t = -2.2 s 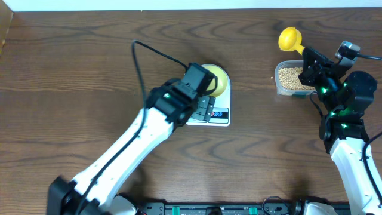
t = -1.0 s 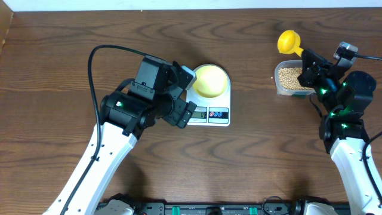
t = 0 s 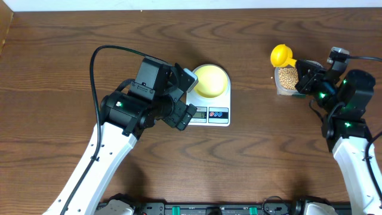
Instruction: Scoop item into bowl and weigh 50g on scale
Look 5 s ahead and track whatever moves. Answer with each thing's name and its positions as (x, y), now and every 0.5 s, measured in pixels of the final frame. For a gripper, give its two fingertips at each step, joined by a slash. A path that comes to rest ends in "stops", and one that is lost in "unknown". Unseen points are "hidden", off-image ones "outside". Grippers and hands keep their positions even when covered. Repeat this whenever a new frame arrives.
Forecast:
yellow plastic scoop: (284, 57) (289, 59) (297, 60) (299, 64) (299, 74) (301, 77) (304, 74) (312, 74) (315, 78) (310, 78) (305, 78)
robot's right gripper: (298, 62)/(298, 62) (302, 59)/(302, 59) (306, 61)/(306, 61) (307, 65)/(307, 65) (307, 78)/(307, 78) (308, 76)/(308, 76) (310, 75)/(310, 75) (319, 77)/(319, 77) (317, 83)/(317, 83) (309, 87)/(309, 87) (304, 88)/(304, 88)

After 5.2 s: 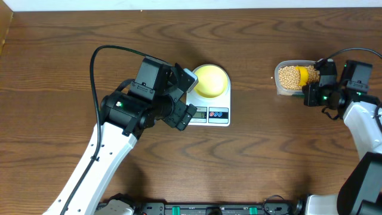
yellow plastic scoop: (303, 78) (301, 78) (303, 79) (305, 80) (307, 79) (309, 77) (305, 73) (273, 67) (241, 68) (222, 72) (214, 75)
robot's right gripper: (304, 89)/(304, 89) (301, 91)/(301, 91) (307, 94)/(307, 94) (311, 95)/(311, 95) (313, 95)/(313, 95) (321, 92)/(321, 92) (313, 88)/(313, 88) (283, 80)/(283, 80) (250, 79)/(250, 79) (228, 85)/(228, 85) (225, 85)/(225, 85)

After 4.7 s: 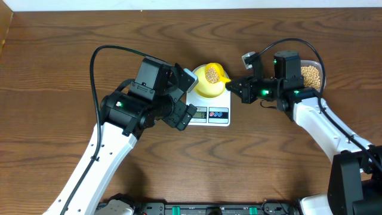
yellow plastic scoop: (216, 74) (213, 75) (213, 74) (212, 70) (211, 69) (221, 63) (273, 49) (311, 70) (307, 79) (309, 75) (308, 76)
robot's right gripper: (227, 85)/(227, 85) (225, 85)/(225, 85) (227, 84)/(227, 84) (226, 80)/(226, 80) (226, 79)/(226, 79) (228, 72)/(228, 72) (285, 66)/(285, 66) (316, 83)/(316, 83) (310, 89)/(310, 89) (315, 87)/(315, 87) (315, 89)/(315, 89)

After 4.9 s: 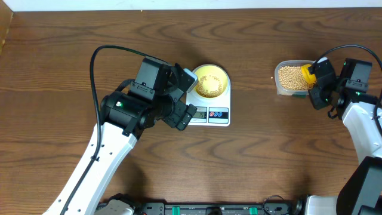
yellow plastic scoop: (309, 75) (303, 77) (300, 77) (295, 76) (293, 78) (293, 80) (295, 79) (296, 79) (299, 76) (302, 75) (300, 69)
robot's right gripper: (316, 88)/(316, 88) (307, 92)/(307, 92) (305, 91)/(305, 91) (297, 90)/(297, 90) (296, 93)/(296, 93) (299, 96)/(299, 96) (296, 95)/(296, 95) (299, 91)/(299, 91) (304, 87)/(304, 87) (310, 87)/(310, 87) (310, 81)/(310, 81)

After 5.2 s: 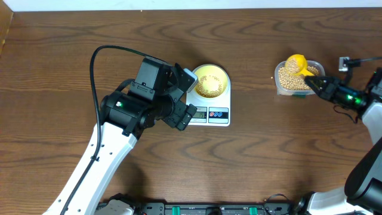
yellow plastic scoop: (298, 66) (263, 58) (230, 62) (215, 66) (210, 68) (210, 68) (210, 67) (209, 67) (210, 64) (226, 53) (268, 45)
robot's right gripper: (304, 77)/(304, 77) (270, 67)/(270, 67) (236, 73)/(236, 73) (224, 77)/(224, 77) (222, 77)/(222, 77) (222, 76)/(222, 76) (223, 76)/(223, 76) (223, 76)/(223, 76) (224, 72)/(224, 72) (233, 61)/(233, 61) (280, 60)/(280, 60)

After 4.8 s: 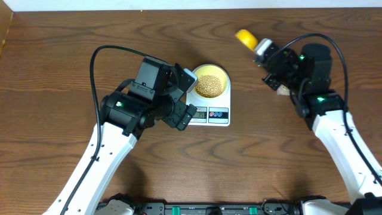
yellow plastic scoop: (249, 41) (288, 54) (310, 68) (315, 75) (309, 78) (302, 76) (296, 76) (293, 77) (290, 78) (293, 79) (298, 78)
robot's right gripper: (263, 56)/(263, 56) (299, 67)/(299, 67) (316, 84)/(316, 84) (318, 88)/(318, 88) (314, 86)/(314, 86) (301, 88)/(301, 88) (296, 87)/(296, 87) (291, 89)/(291, 89) (295, 89)/(295, 89) (298, 88)/(298, 88) (305, 88)/(305, 88)

